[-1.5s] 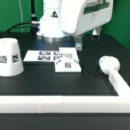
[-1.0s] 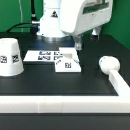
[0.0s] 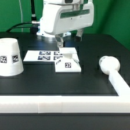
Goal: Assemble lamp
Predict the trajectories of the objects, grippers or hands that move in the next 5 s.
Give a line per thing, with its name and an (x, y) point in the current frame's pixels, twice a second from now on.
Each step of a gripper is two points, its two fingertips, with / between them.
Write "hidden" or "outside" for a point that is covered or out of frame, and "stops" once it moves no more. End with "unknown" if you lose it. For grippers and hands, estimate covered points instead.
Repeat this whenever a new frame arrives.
white lamp base: (68, 61) (68, 61) (68, 61) (68, 61) (68, 61) (69, 63) (70, 64) (81, 76) (92, 83) (96, 85) (101, 87)
gripper: (63, 46)/(76, 42) (56, 47)/(76, 45) (56, 47)/(78, 47) (57, 52)/(78, 51) (59, 53)/(77, 53) (60, 53)/(76, 53) (61, 56)/(78, 56) (71, 66)/(90, 65) (82, 74)/(102, 72) (93, 79)/(115, 77) (90, 79)/(118, 77)

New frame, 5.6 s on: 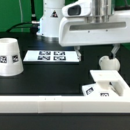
white lamp bulb: (109, 65) (109, 65) (109, 65) (109, 65) (109, 65) (109, 65) (109, 65) (109, 65) (109, 65) (106, 60) (102, 45)
gripper: (84, 61)/(109, 60) (96, 54)/(120, 52) (101, 56)/(123, 54) (99, 55)/(122, 54) (100, 58)/(122, 57) (98, 60)/(119, 58) (97, 64)/(118, 63) (98, 68)/(119, 67) (99, 69)/(116, 68) (97, 66)/(115, 65) (91, 50)/(111, 48)

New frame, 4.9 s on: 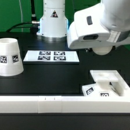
white lamp bulb: (102, 45) (101, 45) (100, 41) (100, 40) (102, 40) (104, 39) (105, 41) (107, 46) (108, 51) (108, 54) (108, 56)
gripper: (91, 51)/(110, 49) (93, 53)/(112, 51) (90, 40)/(112, 37) (89, 44)/(111, 41) (94, 36)/(117, 35) (93, 38)/(116, 36) (96, 40)/(119, 39) (98, 44)/(121, 43) (100, 51)/(122, 49) (100, 54)/(121, 53) (98, 55)/(123, 53)

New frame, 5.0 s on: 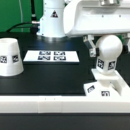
gripper: (98, 55)/(123, 53) (97, 51)/(123, 50) (97, 41)/(123, 40) (96, 46)/(121, 43) (96, 51)/(120, 46) (94, 53)/(118, 48) (96, 52)/(117, 48) (95, 50)/(120, 51) (98, 49)/(120, 53) (102, 48)/(119, 54) (99, 48)/(124, 54)

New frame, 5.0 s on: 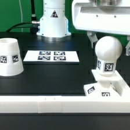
gripper: (99, 48)/(124, 54) (96, 50)/(126, 52) (93, 53)/(123, 51) (95, 54)/(118, 49) (97, 55)/(113, 48) (108, 56)/(107, 49) (115, 57)/(103, 50) (113, 57)/(102, 51) (106, 57)/(104, 51) (101, 56)/(113, 51) (99, 55)/(117, 52)

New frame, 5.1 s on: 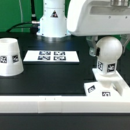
white lamp bulb: (108, 58) (106, 58) (105, 58) (105, 59) (107, 60) stops
gripper: (98, 54)/(117, 52) (91, 53)/(116, 53) (92, 53)/(117, 55) (93, 53)/(117, 55) (101, 54)/(118, 58) (107, 53)/(118, 60) (102, 51)/(123, 57) (98, 53)/(126, 55) (94, 54)/(125, 51) (94, 56)/(121, 50) (98, 57)/(117, 50)

